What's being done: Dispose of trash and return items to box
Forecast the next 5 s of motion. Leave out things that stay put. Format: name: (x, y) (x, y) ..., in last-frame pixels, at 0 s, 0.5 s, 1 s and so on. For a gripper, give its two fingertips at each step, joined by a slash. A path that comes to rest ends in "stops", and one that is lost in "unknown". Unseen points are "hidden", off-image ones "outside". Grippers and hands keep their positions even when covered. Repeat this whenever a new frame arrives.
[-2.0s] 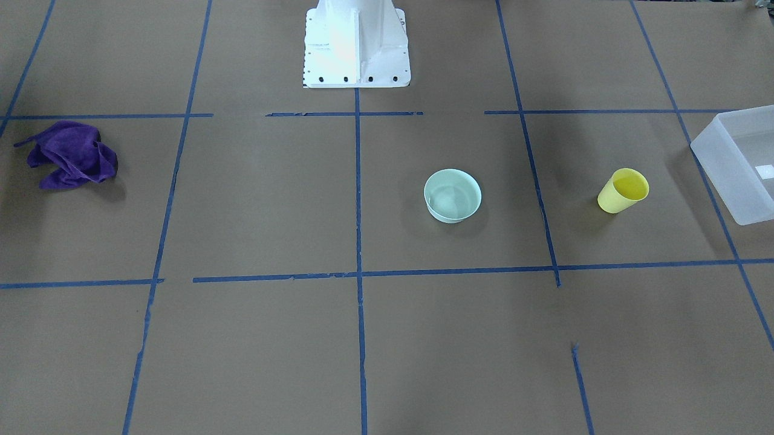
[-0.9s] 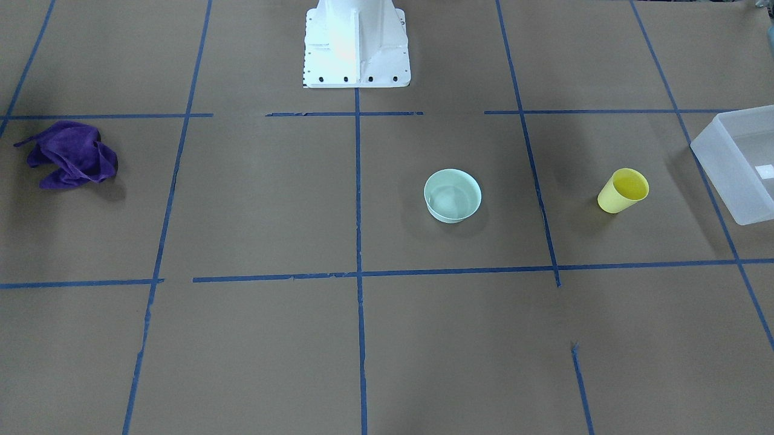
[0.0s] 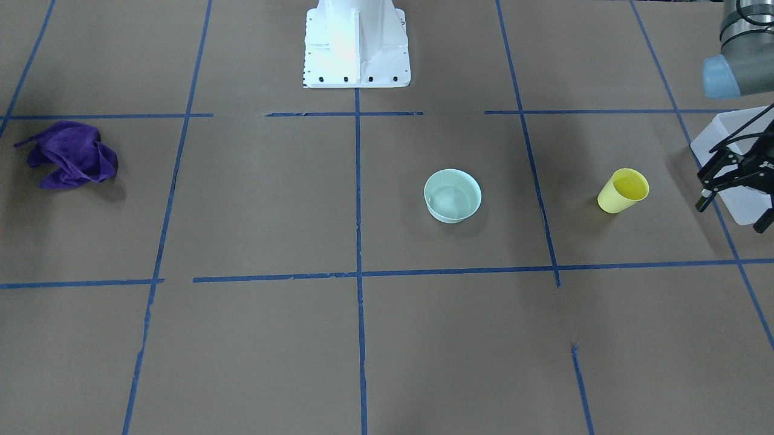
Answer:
yellow cup: (623, 191) (623, 191) (623, 191) (621, 188) (618, 181) hidden hidden hidden hidden (768, 175) (770, 177)
robot's left gripper: (756, 230)/(702, 210) (684, 207)/(650, 201) (654, 199)/(633, 196) (647, 195)/(643, 195) (645, 180)/(644, 180) (758, 167)/(757, 167) outside outside outside outside/(769, 152) outside/(771, 152)

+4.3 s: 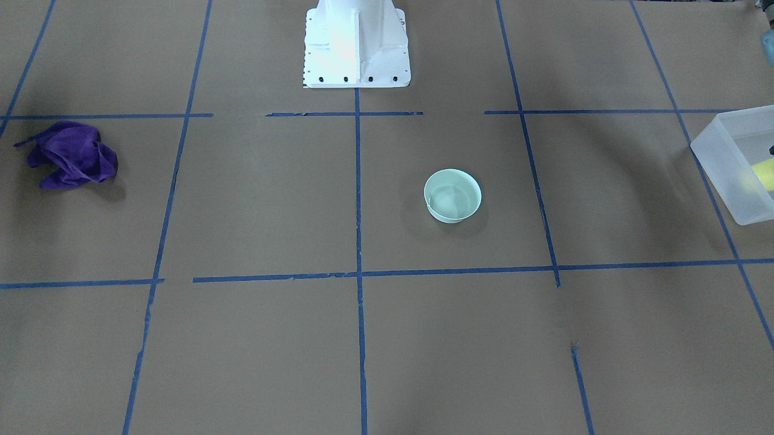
purple cloth: (73, 155) (73, 155) (73, 155) (73, 155) (73, 155) (62, 163) (52, 172) hidden hidden hidden hidden
robot's left gripper: outside outside/(769, 150) outside outside outside outside outside outside outside outside (762, 189)/(711, 166)
robot's right gripper: outside outside (8, 189)/outside (88, 174)/(41, 186) (101, 168)/(75, 176) (88, 170)/(87, 170) outside outside outside outside outside

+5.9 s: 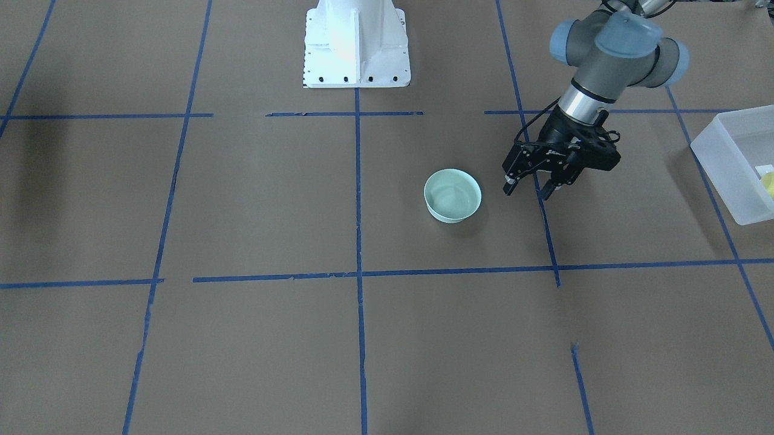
pale green bowl: (452, 196) (452, 196) (460, 195) (532, 191) (603, 187) (679, 166) (756, 137) (770, 139) (766, 150) (763, 160) (763, 160)
robot's left gripper: (539, 198)/(506, 194) (493, 192)/(461, 193) (482, 193)/(461, 195) (480, 186)/(479, 186) (596, 193)/(594, 193) outside outside outside outside outside outside

